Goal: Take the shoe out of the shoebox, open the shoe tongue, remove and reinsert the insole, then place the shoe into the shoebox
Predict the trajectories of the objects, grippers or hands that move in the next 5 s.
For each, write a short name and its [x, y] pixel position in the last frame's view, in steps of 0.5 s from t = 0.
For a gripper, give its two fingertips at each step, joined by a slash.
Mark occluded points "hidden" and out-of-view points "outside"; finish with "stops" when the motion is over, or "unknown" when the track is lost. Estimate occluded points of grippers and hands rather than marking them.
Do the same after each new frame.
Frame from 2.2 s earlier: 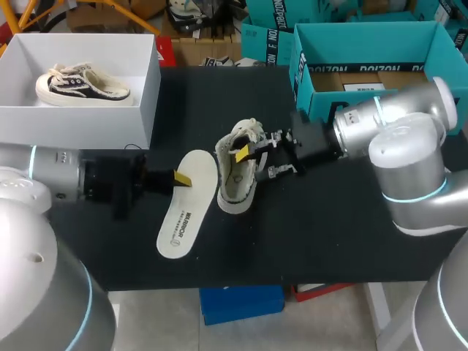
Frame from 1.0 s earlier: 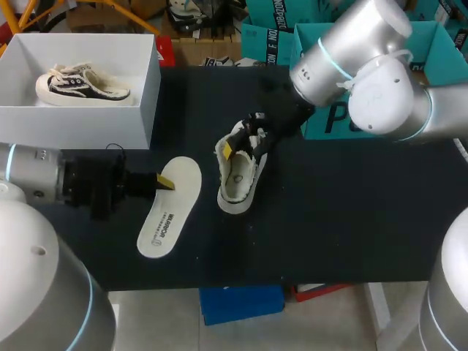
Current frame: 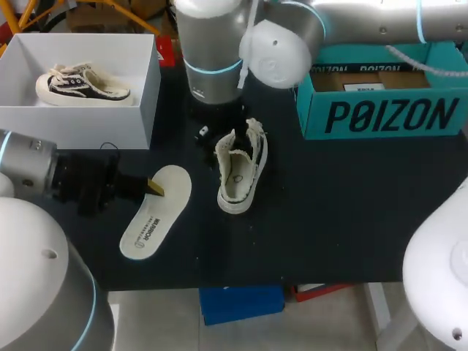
white insole: [156, 212] [159, 211] [165, 211] [166, 211] [166, 210] [165, 210] [168, 209] [171, 208] [173, 207] [175, 206] [177, 204]
robot's left gripper: [165, 190]/[164, 192] [167, 189]/[167, 190] [172, 188]/[171, 190] [175, 189]/[174, 190] [175, 188]/[175, 190] [174, 188]/[173, 189] [176, 186]/[176, 187] [180, 184]/[179, 185] [181, 184]/[180, 185] [182, 184]/[181, 185] [185, 182]/[184, 183]
robot's right gripper: [214, 168]/[238, 144] [217, 175]/[233, 142] [213, 176]/[227, 142] [226, 177]/[238, 142] [232, 177]/[240, 153] [234, 172]/[239, 156] [238, 168]/[242, 152] [239, 163]/[243, 147] [239, 160]/[243, 144] [240, 162]/[244, 146] [244, 157]/[247, 144]

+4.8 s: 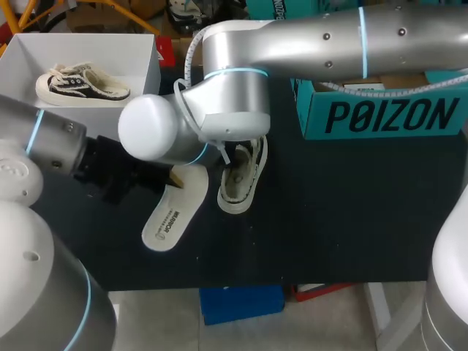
robot's right gripper: [242, 158]/[246, 143] [246, 152]/[246, 151] [235, 134]/[235, 133] [233, 129]/[233, 129] [228, 122]/[228, 122] [230, 122]/[230, 122] [238, 124]/[238, 123] [241, 129]/[238, 120] [248, 138]/[242, 106] [247, 138]/[244, 109] [247, 127]/[247, 123]

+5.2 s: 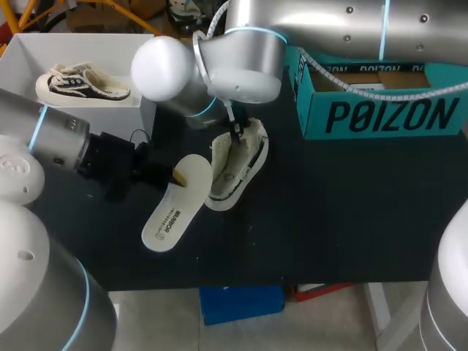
white insole: [178, 203] [177, 203] [176, 203] [175, 203] [174, 203] [175, 204] [176, 204] [174, 205] [169, 208] [169, 207] [172, 204]
robot's right gripper: [247, 123]/[247, 122] [241, 118]/[241, 118] [238, 116]/[238, 116] [236, 123]/[236, 122] [233, 126]/[233, 126] [238, 132]/[234, 117] [242, 131]/[237, 99] [239, 138]/[241, 102] [231, 154]/[247, 117] [235, 173]/[253, 135] [259, 182]/[277, 144]

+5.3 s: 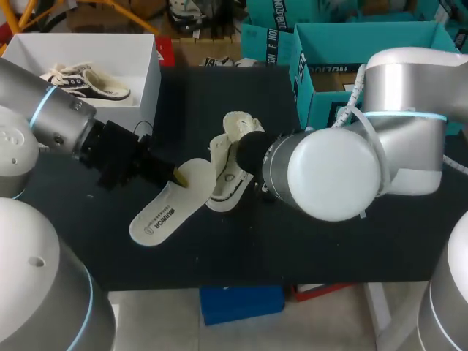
white insole: [174, 203] [182, 197] [189, 192] [196, 187] [203, 183] [209, 178] [209, 184] [211, 184] [219, 184] [222, 181] [226, 178]
robot's left gripper: [188, 181]/[187, 182] [188, 176]/[187, 177] [203, 174]/[202, 175] [205, 169]/[204, 170] [215, 165]/[214, 166] [219, 162]/[218, 163] [230, 152]/[216, 162] [223, 158]/[210, 167] [219, 163]/[218, 164] [220, 162]/[219, 163] [224, 163]/[223, 164]

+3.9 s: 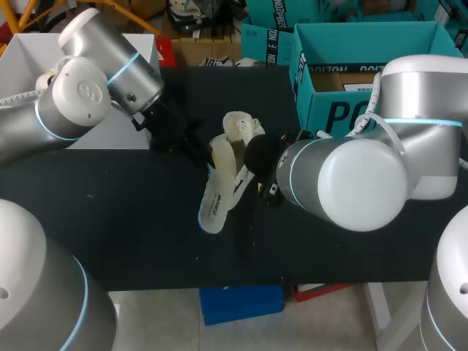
white insole: [219, 185] [222, 182] [225, 179] [228, 175] [224, 171] [220, 166] [216, 165] [213, 167] [211, 169] [210, 172] [209, 174]
robot's left gripper: [218, 163]/[217, 164] [219, 162]/[218, 163] [222, 161]/[221, 162] [229, 152]/[228, 153] [228, 149]/[228, 150] [220, 145]/[219, 146] [213, 140]/[213, 142] [213, 144]/[213, 146] [209, 147]/[209, 149] [209, 149]/[208, 150] [208, 152]/[208, 153]
robot's right gripper: [264, 184]/[282, 145] [264, 184]/[282, 145] [264, 184]/[282, 145] [264, 184]/[282, 145] [264, 184]/[282, 145] [257, 174]/[276, 136] [248, 171]/[257, 130] [251, 160]/[257, 119] [243, 161]/[243, 121] [253, 169]/[252, 129] [260, 171]/[257, 130]

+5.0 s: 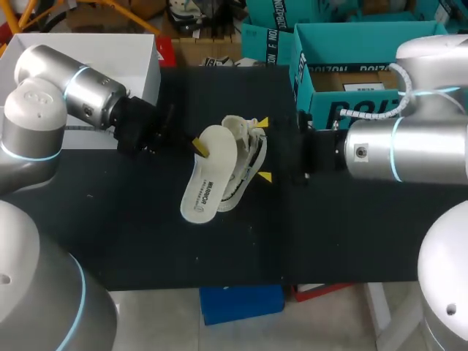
robot's right gripper: [260, 171]/[257, 130] [260, 171]/[256, 130] [267, 159]/[267, 119] [270, 150]/[269, 109] [264, 142]/[259, 100] [258, 128]/[254, 86] [249, 125]/[259, 86] [245, 113]/[262, 76] [248, 119]/[263, 81] [252, 121]/[263, 83] [256, 116]/[271, 81]

